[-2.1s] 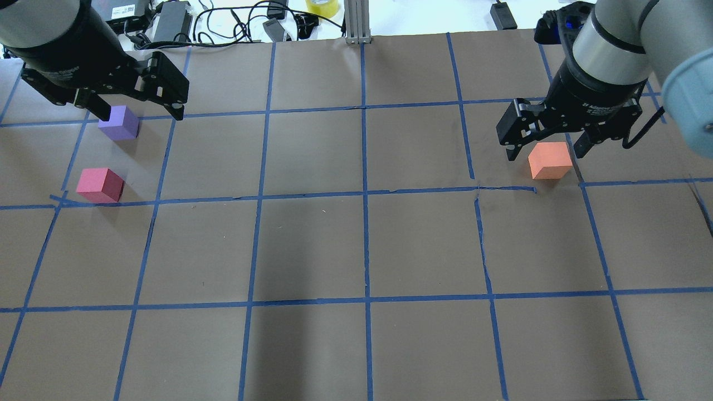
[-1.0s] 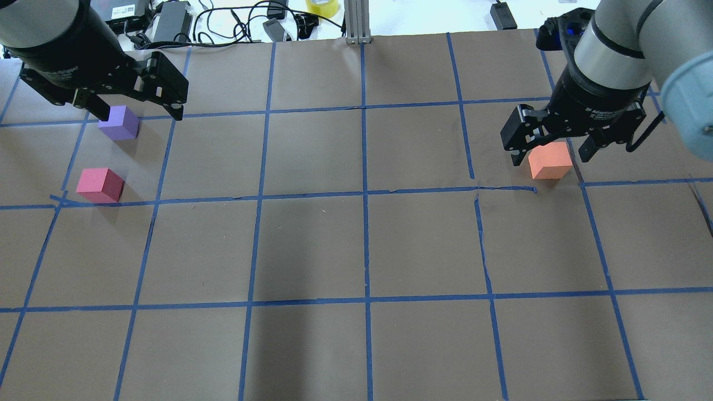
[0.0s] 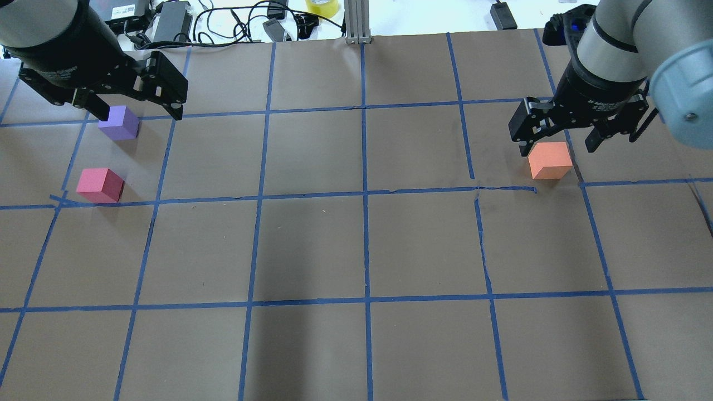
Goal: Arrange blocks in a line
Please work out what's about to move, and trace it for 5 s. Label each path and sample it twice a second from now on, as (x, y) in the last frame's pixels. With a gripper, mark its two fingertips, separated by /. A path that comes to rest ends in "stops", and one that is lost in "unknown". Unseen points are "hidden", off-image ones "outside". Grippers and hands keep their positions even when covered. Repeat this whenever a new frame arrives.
orange block: (550, 160) (550, 160) (550, 160) (550, 160) (550, 160) (550, 160) (550, 157) (548, 149) (486, 127) (395, 135) (359, 152)
robot's right gripper: (525, 151)/(586, 147) (528, 146)/(585, 143) (536, 127)/(585, 123) (531, 129)/(574, 124) (533, 141)/(573, 137) (532, 150)/(572, 147) (531, 157)/(567, 155) (535, 147)/(560, 146) (471, 120)/(498, 121) (385, 130)/(410, 132) (348, 151)/(372, 153)

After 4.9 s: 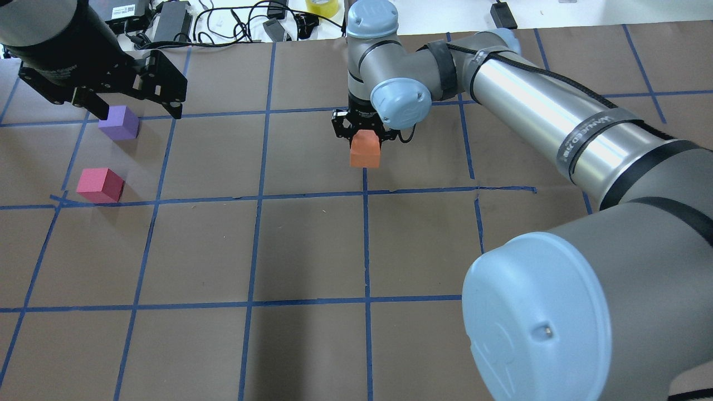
orange block: (364, 149) (345, 160) stops
robot's left gripper: (110, 115)/(177, 113) (109, 113)/(176, 111) (112, 113)/(178, 111) (118, 126)/(181, 121) (180, 130)/(232, 124) (233, 130)/(277, 129) (268, 109)/(308, 110) (312, 114)/(351, 114) (322, 139)/(359, 141) (320, 155)/(357, 156) (321, 157)/(358, 158)
robot's right gripper: (356, 145)/(380, 147) (335, 158)/(358, 159) (325, 148)/(360, 150) (333, 125)/(374, 128) (408, 95)/(459, 97) (458, 102)/(517, 100) (470, 134)/(530, 128) (477, 147)/(537, 141) (484, 155)/(544, 150) (492, 155)/(552, 152) (499, 154)/(558, 152)

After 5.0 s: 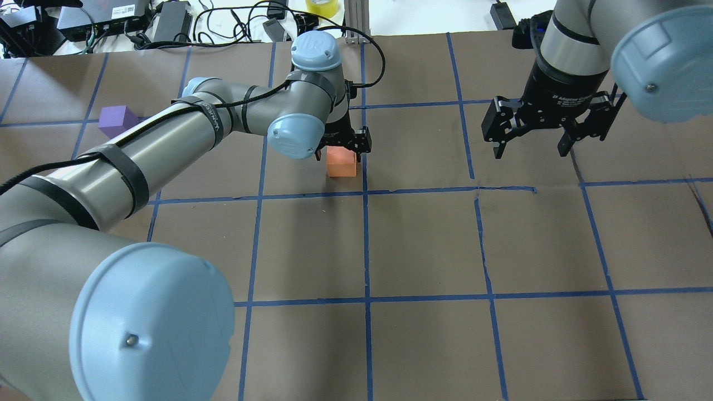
orange block: (342, 158) (343, 159) (343, 160) (328, 145) (265, 117) (169, 115) (107, 128) (98, 140) (102, 150) (107, 156) (107, 156)
robot's left gripper: (321, 157)/(358, 158) (324, 156)/(359, 157) (335, 159)/(357, 159) (328, 148)/(350, 149) (259, 115)/(282, 114) (152, 114)/(175, 112) (97, 127)/(119, 127) (89, 142)/(111, 141) (95, 150)/(115, 150) (100, 157)/(119, 156) (99, 157)/(122, 156)
robot's right gripper: (499, 154)/(558, 152) (501, 154)/(561, 153) (505, 148)/(565, 146) (502, 146)/(562, 145) (490, 136)/(548, 137) (486, 132)/(543, 133) (487, 132)/(544, 133) stops

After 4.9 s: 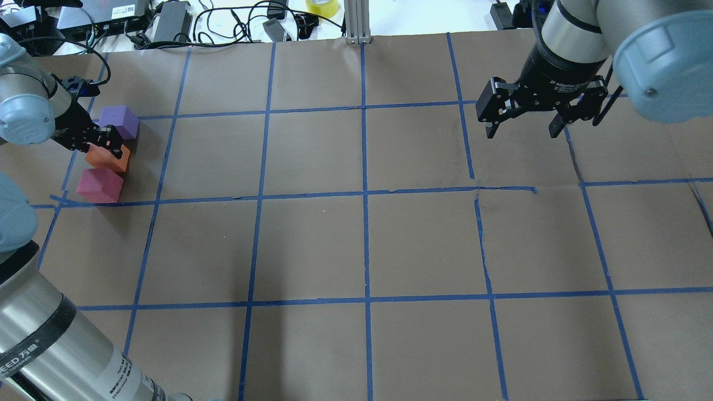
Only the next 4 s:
robot's left gripper: (100, 157)/(121, 156) (84, 150)/(119, 150) (57, 143)/(97, 142) (17, 138)/(66, 137) (93, 115)/(148, 117) (178, 120)/(237, 124) (191, 124)/(251, 127) (187, 125)/(248, 129) (186, 125)/(247, 129)

